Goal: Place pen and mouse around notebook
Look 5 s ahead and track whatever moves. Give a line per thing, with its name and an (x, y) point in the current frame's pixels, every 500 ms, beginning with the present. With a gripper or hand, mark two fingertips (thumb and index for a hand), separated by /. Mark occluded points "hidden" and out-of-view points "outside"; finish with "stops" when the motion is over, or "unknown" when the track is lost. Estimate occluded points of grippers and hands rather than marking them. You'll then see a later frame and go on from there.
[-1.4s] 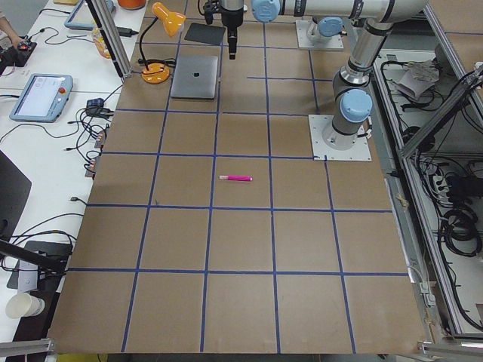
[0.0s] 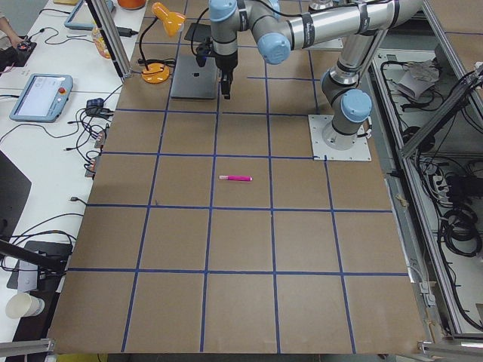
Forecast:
pink pen: (235, 178) (235, 178) (235, 178) (235, 178) (236, 177) (238, 173) (240, 165) (242, 142) (242, 116) (242, 90) (241, 77)
white computer mouse: hidden (238, 8) (238, 8) (238, 8) (238, 8) (238, 8) (238, 7) (236, 7) (228, 7) (219, 7) (212, 11)
right gripper: (227, 99)/(227, 94) (226, 147)/(226, 141) (227, 161)/(227, 156) (229, 172)/(229, 167) (231, 180)/(231, 176) (233, 177)/(233, 173) (236, 168)/(235, 165) (240, 145)/(238, 142) (242, 119)/(239, 117) (243, 92)/(240, 91) (243, 77)/(239, 76)
left gripper: outside outside outside outside (234, 11)/(234, 5) (235, 11)/(235, 5) (235, 11)/(235, 4) (234, 11)/(234, 4) (225, 11)/(225, 4) (217, 11)/(217, 4) (210, 15)/(210, 8)
human hand: (22, 41)/(20, 47) (22, 41)/(20, 47) (22, 41)/(20, 47) (22, 41)/(20, 47) (22, 41)/(20, 47) (22, 41)/(20, 47) (22, 41)/(20, 47) (21, 40)/(19, 45) (15, 35)/(14, 36) (9, 30)/(10, 27) (6, 27)/(7, 22)

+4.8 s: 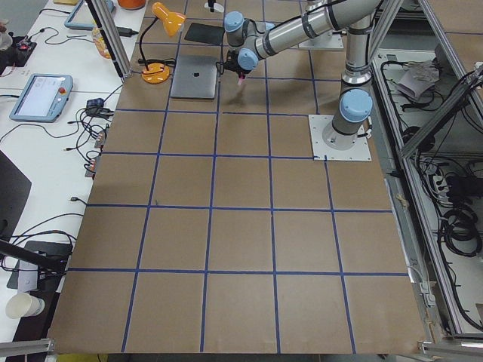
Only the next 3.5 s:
white computer mouse: (214, 7) (210, 15) (206, 23) (202, 32) stops
right gripper: (244, 78)/(240, 77) (242, 76)/(238, 76) (241, 75)/(235, 74) (239, 74)/(233, 73) (246, 70)/(248, 66) (247, 69)/(247, 64) (238, 65)/(238, 61) (227, 60)/(227, 56)
left gripper: (212, 11)/(212, 5) (208, 19)/(208, 13) (204, 27)/(205, 21) (199, 35)/(201, 29) (198, 23)/(199, 17) outside outside outside
human hand: (6, 28)/(8, 22) (5, 27)/(6, 21) (5, 26)/(5, 21) (4, 25)/(3, 20) (18, 35)/(16, 38) (24, 39)/(21, 45) stops

